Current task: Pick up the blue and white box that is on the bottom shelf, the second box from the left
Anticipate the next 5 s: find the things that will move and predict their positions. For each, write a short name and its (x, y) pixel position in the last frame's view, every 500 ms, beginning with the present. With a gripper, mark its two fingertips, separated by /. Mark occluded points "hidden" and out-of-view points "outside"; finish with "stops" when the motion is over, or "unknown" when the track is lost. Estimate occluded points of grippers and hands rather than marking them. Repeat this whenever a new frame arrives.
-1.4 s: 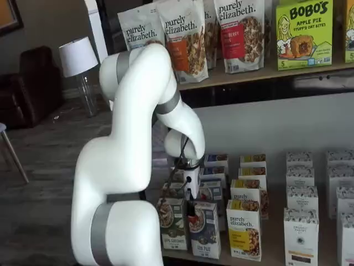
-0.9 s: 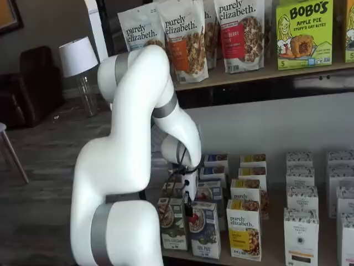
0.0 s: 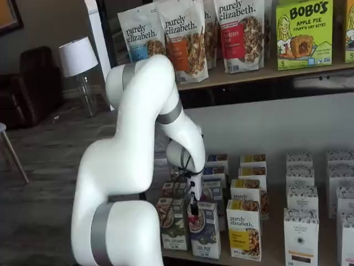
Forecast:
blue and white Flax Plus box: (205, 230) (205, 230) (205, 230) (205, 230) (204, 231) (204, 231) (204, 231) (204, 231) (204, 232) (201, 233) (197, 235)
gripper: (195, 212)/(198, 194) (199, 213)/(202, 195) (201, 215)/(204, 198) (201, 218)/(204, 201) (200, 220)/(203, 204) (199, 221)/(203, 205) (199, 221)/(202, 207) (199, 221)/(202, 208) (199, 220)/(201, 211) (199, 220)/(201, 212) (195, 222)/(197, 213)

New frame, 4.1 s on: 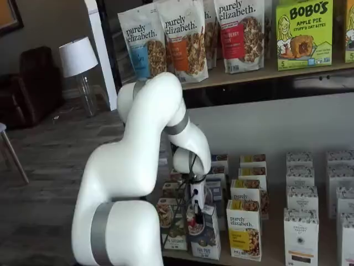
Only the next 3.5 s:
blue and white Flax Plus box: (204, 232) (200, 233) (197, 235) (193, 237) (185, 233) (176, 223) (167, 208) (163, 192)
gripper: (200, 220)/(201, 211) (199, 221)/(200, 212) (194, 222)/(196, 213) (189, 224)/(191, 215) (180, 220)/(183, 211) (170, 211)/(174, 202) (160, 192)/(165, 182) (156, 174)/(161, 165)

